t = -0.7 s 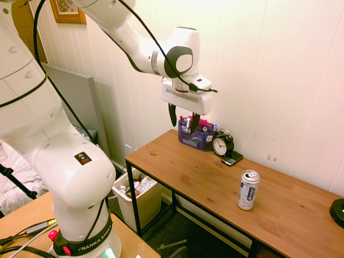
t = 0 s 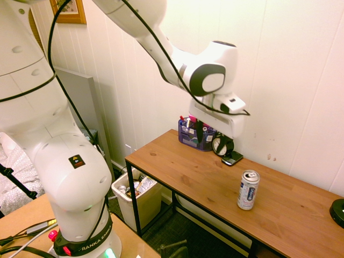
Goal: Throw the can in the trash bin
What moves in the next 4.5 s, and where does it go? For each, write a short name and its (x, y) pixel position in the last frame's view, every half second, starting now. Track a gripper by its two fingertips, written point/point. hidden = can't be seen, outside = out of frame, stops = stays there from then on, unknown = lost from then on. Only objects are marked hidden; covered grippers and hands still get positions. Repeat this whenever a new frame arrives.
white and blue can: (248, 190) (249, 189) (250, 189) (250, 188) (248, 186) (244, 180) (175, 147) (128, 135) (130, 169) (131, 187)
gripper: (220, 156)/(204, 145) (245, 188)/(228, 172) (265, 190)/(249, 174) (264, 194)/(248, 179) (257, 190)/(246, 180) (251, 183)/(244, 176) (162, 136)/(156, 133) (135, 125)/(130, 123) (139, 128)/(134, 126) unknown

